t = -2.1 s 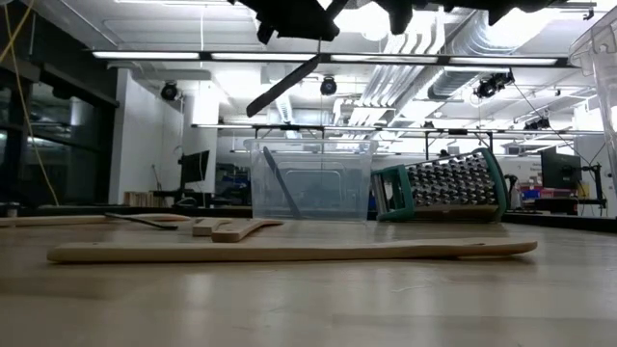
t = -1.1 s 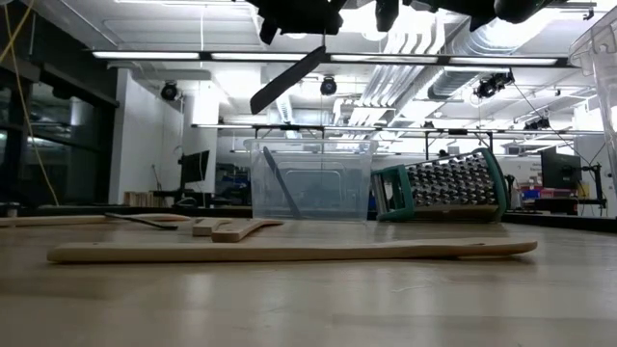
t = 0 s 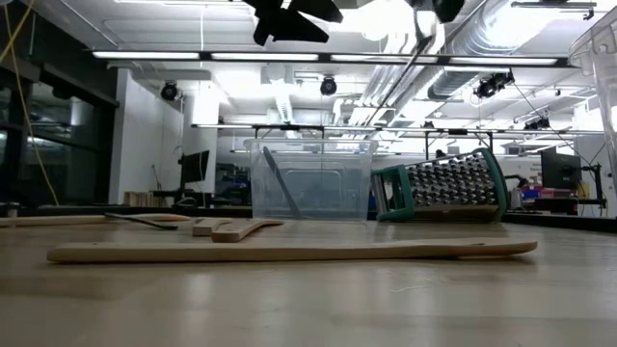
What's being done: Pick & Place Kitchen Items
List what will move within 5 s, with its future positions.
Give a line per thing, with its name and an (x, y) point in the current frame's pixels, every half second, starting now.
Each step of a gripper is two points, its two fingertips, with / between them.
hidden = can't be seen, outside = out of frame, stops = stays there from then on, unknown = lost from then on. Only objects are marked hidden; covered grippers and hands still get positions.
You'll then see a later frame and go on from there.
robot's left gripper: (326, 39)/(342, 22) (326, 40)/(341, 23) (322, 50)/(336, 35) (321, 52)/(335, 37) (320, 52)/(335, 37) (320, 52)/(335, 37) (321, 52)/(336, 36) (322, 52)/(336, 35) (322, 52)/(336, 36) (321, 53)/(335, 37) (310, 60)/(328, 45)

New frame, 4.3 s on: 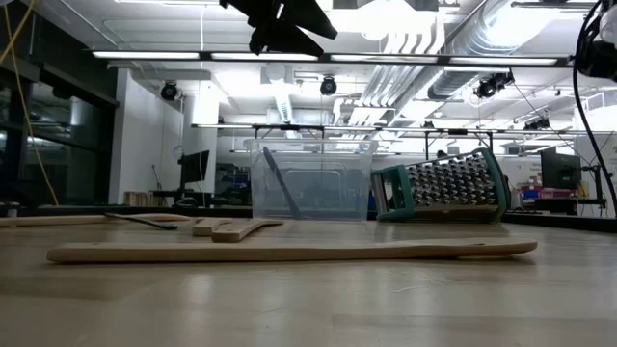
robot's left gripper: (321, 53)/(335, 37) (317, 57)/(333, 41) (277, 89)/(300, 79) (247, 133)/(263, 123) (230, 143)/(239, 133) (229, 143)/(234, 132) (201, 147)/(198, 136) (173, 151)/(155, 139) (142, 191)/(115, 184) (147, 208)/(116, 207) (151, 222)/(118, 224)
robot's right gripper: outside outside outside outside/(529, 11) outside/(518, 6) outside outside/(438, 7) (412, 18)/(413, 43) stops

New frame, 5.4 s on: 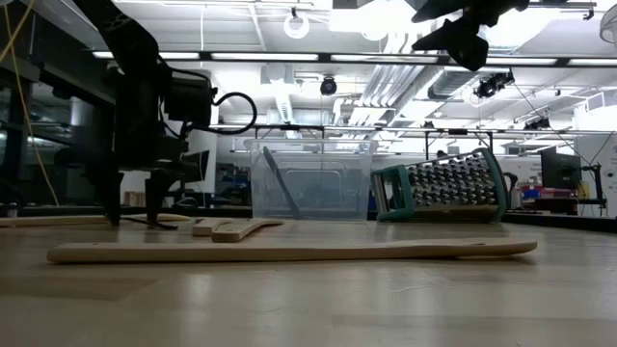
dark plastic knife: (141, 221) (141, 221) (145, 221) (145, 221) (145, 221) (148, 216) (171, 190) (212, 135) (255, 108) (284, 119) (313, 129)
robot's left gripper: (151, 223)/(118, 226) (143, 224)/(127, 225) (139, 225)/(135, 225) (140, 225)/(136, 225) (140, 225)/(137, 225) (142, 217)/(138, 217) (167, 190)/(164, 190) (216, 136)/(215, 136) (271, 92)/(270, 92) (309, 106)/(309, 106) (311, 129)/(311, 130)
robot's right gripper: (410, 24)/(411, 47) (409, 26)/(411, 49) (405, 19)/(406, 42) (401, 24)/(399, 48) (444, 33)/(438, 56) (444, 45)/(439, 67) stops

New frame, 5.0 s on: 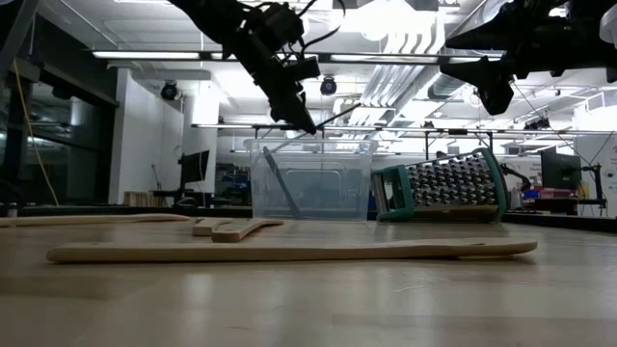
dark plastic knife: (313, 129) (311, 184) (310, 214) stops
dark plastic knife: (281, 182) (286, 180) (308, 196) (308, 214) stops
robot's left gripper: (311, 129)/(311, 130) (310, 128)/(311, 131) (311, 125)/(311, 126) (320, 87)/(320, 87) (294, 84)/(294, 84) (231, 81)/(231, 81) (163, 114)/(165, 114) (125, 143)/(143, 147) (116, 180)/(132, 182) (127, 183)/(146, 184) (114, 195)/(137, 198)

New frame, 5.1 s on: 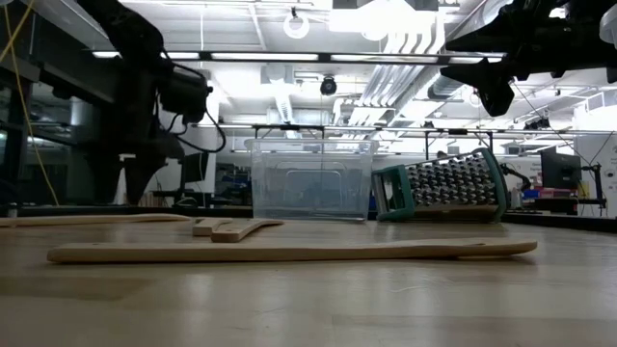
wooden spoon: (93, 220) (93, 220) (93, 220) (92, 217) (95, 202) (101, 165) (128, 105) hidden hidden hidden hidden
robot's left gripper: (110, 199)/(133, 203) (103, 216)/(126, 216) (89, 227)/(107, 229) (92, 227)/(98, 228) (113, 204)/(118, 204) (124, 160)/(129, 159) (152, 98)/(154, 93) (177, 39)/(175, 30) outside outside outside

